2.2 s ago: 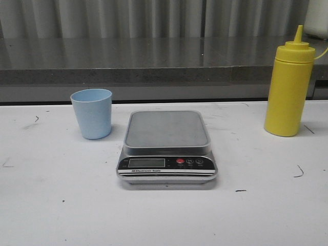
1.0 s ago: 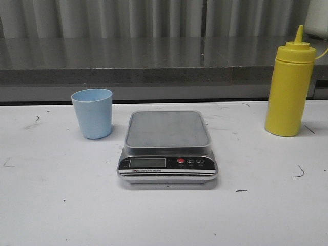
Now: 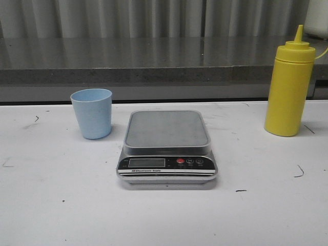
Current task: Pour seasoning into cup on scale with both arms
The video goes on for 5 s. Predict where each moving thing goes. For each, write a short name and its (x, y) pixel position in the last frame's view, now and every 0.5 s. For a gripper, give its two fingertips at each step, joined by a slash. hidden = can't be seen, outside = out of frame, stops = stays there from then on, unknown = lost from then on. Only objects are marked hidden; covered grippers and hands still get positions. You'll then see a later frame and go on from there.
light blue cup: (92, 113) (92, 113) (92, 113) (92, 113) (92, 101) (109, 88) (149, 99) (165, 104) stops
robot's left gripper: outside outside/(11, 52) (46, 87)/(73, 88) (71, 106)/(93, 108) (82, 109)/(84, 109) (95, 58)/(96, 58) (153, 89)/(154, 89) (154, 97)/(157, 98) (139, 51)/(162, 52) outside outside

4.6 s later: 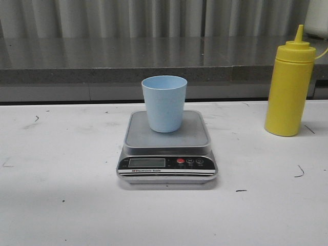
robot's right gripper: outside outside outside outside outside outside (305, 116)/outside (301, 111)/outside (292, 101)/outside (279, 100)/(312, 102) (280, 104)/(308, 102)

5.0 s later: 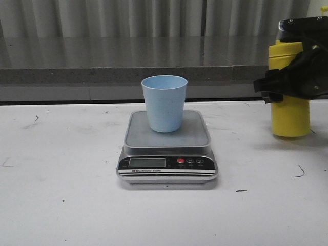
yellow squeeze bottle: (289, 86) (302, 29) (271, 18) (252, 25) (244, 39) (240, 44) (237, 43) (249, 16) (289, 18) (321, 44) (298, 61)
robot's right gripper: (280, 104)/(308, 102) (294, 54)/(320, 40) (270, 50)/(281, 25) (252, 61)/(249, 34) (257, 74)/(249, 48) (251, 73)/(238, 50) (249, 74)/(237, 50) (242, 58)/(243, 30) outside (315, 74)/outside (284, 84)/(306, 78)

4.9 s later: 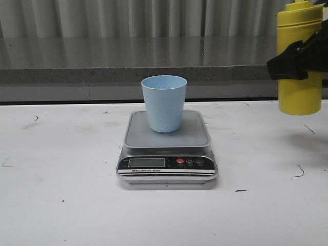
yellow squeeze bottle: (300, 56) (293, 74) (288, 89) stops
robot's right gripper: (288, 81)/(311, 75) (277, 101)/(298, 97) (275, 103)/(302, 100) (292, 110)/(325, 108) outside outside outside outside outside stops

